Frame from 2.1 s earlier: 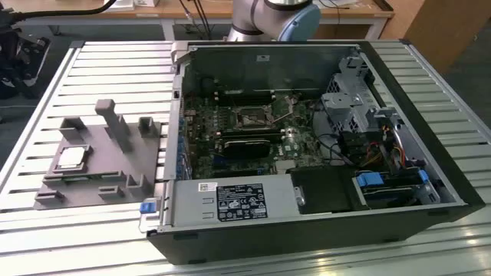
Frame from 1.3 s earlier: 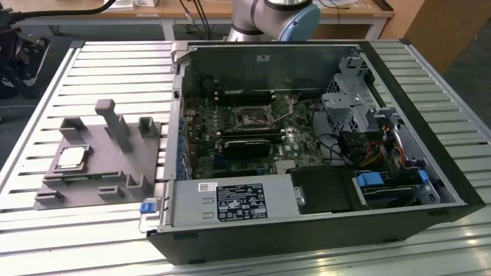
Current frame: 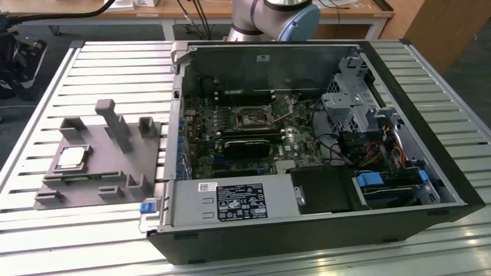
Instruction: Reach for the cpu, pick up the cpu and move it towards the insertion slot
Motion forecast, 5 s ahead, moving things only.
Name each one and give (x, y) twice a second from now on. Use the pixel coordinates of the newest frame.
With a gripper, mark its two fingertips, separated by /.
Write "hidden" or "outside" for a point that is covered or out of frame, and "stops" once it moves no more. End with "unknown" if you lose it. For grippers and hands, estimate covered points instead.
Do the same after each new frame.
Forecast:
black two-finger gripper: (27, 99)/(32, 89) (22, 103)/(38, 99) (15, 108)/(48, 106) (9, 111)/(56, 108) (11, 114)/(59, 111) (13, 118)/(62, 114) (15, 121)/(65, 117) (17, 124)/(68, 120) (20, 128)/(70, 124) (22, 132)/(71, 128) (25, 136)/(73, 132)

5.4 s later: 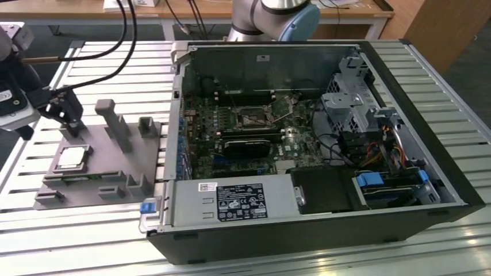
black two-finger gripper: (27, 139)/(74, 135) (30, 142)/(77, 139) (32, 145)/(79, 142) (35, 147)/(80, 144) (37, 150)/(82, 146) (39, 152)/(83, 148) (41, 154)/(85, 151) (43, 156)/(86, 152) (44, 158)/(88, 154) stops

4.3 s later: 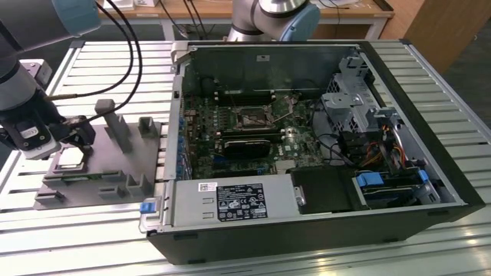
black two-finger gripper: (45, 159)/(88, 155) (47, 160)/(89, 156) (49, 160)/(89, 157) (51, 161)/(88, 158) (53, 162)/(87, 159) (54, 162)/(87, 159) stops

